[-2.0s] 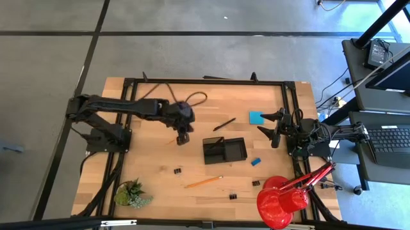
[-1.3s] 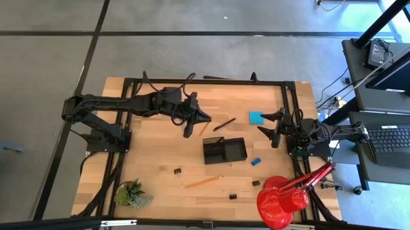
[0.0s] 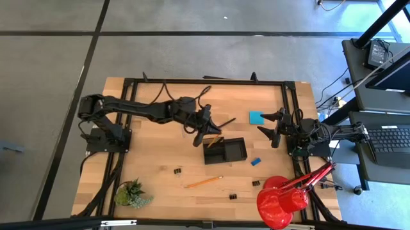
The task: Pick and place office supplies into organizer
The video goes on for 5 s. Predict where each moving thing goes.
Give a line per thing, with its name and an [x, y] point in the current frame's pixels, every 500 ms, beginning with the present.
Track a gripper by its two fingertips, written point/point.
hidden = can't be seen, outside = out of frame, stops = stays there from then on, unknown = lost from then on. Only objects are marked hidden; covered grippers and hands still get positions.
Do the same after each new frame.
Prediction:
robot's left gripper: [221, 132]/[221, 133] [222, 137]/[222, 137] [222, 136]/[222, 138] [222, 134]/[221, 137] [206, 151]/[205, 154] [196, 173]/[195, 176] [186, 174]/[186, 177] [179, 169]/[180, 172] [175, 166]/[176, 169] stops

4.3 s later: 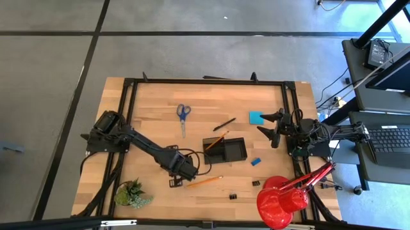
robot's left gripper: [176, 166]/[176, 168] [175, 167]/[175, 168] [176, 165]/[176, 165] [182, 161]/[182, 161] [205, 163]/[205, 163] [211, 157]/[211, 157] [210, 153]/[210, 153] [209, 152]/[209, 152] [209, 150]/[209, 151] [207, 151]/[207, 151] [206, 155]/[206, 156]

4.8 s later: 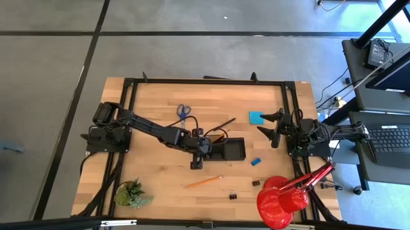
blue-handled scissors: [183, 118] [183, 118] [183, 118] [183, 118] [183, 118] [183, 118] [181, 119] [180, 120] [179, 121] [195, 116] [214, 126]
robot's left gripper: [207, 151]/[207, 151] [205, 159]/[204, 162] [187, 146]/[187, 150] [182, 112]/[185, 115] [186, 104]/[189, 106] [183, 107]/[187, 110] [181, 111]/[185, 113] [182, 112]/[184, 114] [184, 114]/[185, 116] [200, 106]/[200, 108] [222, 117]/[222, 120]

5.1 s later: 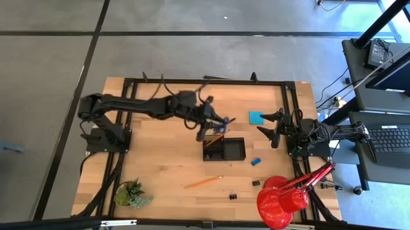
black binder clip: [208, 156] [208, 154] [207, 151] [207, 150] stops
robot's left gripper: [225, 123]/[224, 126] [230, 131]/[230, 134] [229, 132]/[228, 135] [229, 135]/[228, 138] [229, 128]/[228, 131] [230, 124]/[229, 127] [230, 125]/[229, 128] [230, 122]/[229, 125] [229, 123]/[228, 126] stops

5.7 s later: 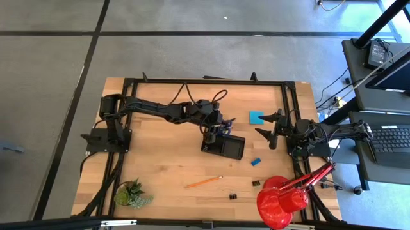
robot's left gripper: [228, 125]/[228, 129] [228, 124]/[228, 130] [227, 123]/[226, 129] [221, 122]/[221, 128] [212, 129]/[211, 135] [209, 155]/[207, 161] [210, 172]/[209, 179] [205, 180]/[204, 186] [195, 180]/[195, 186] [190, 180]/[190, 186] [189, 182]/[189, 185]

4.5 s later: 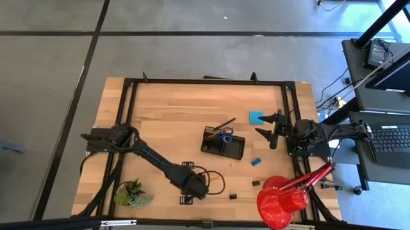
orange pencil: [204, 182] hidden hidden hidden hidden hidden [177, 155] stops
robot's left gripper: [190, 180]/[190, 186] [189, 182]/[189, 185] [184, 179]/[184, 179] [168, 161]/[168, 161] [162, 157]/[162, 157] [162, 155]/[162, 160] [183, 156]/[184, 161] [194, 148]/[194, 153] [194, 151]/[194, 156] stops

